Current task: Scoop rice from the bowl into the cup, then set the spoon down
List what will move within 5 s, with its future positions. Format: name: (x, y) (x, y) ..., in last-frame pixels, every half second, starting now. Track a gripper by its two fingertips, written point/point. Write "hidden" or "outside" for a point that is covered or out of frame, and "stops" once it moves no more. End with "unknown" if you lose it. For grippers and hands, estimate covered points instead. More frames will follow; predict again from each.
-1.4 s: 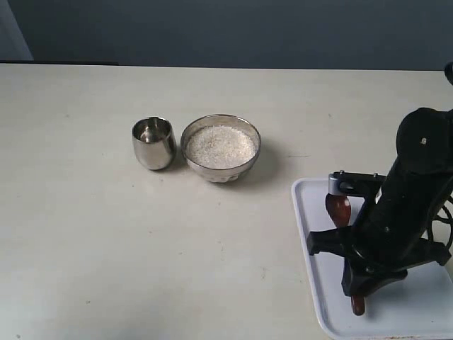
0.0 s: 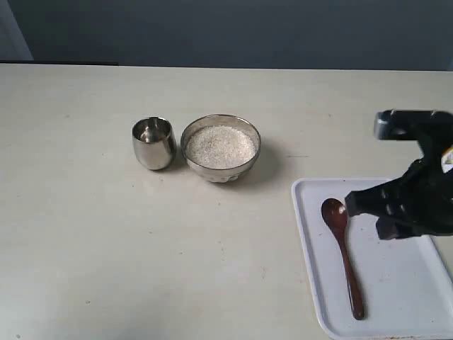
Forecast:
robot's right gripper: (378, 235)/(394, 235) outside outside outside outside outside outside stops

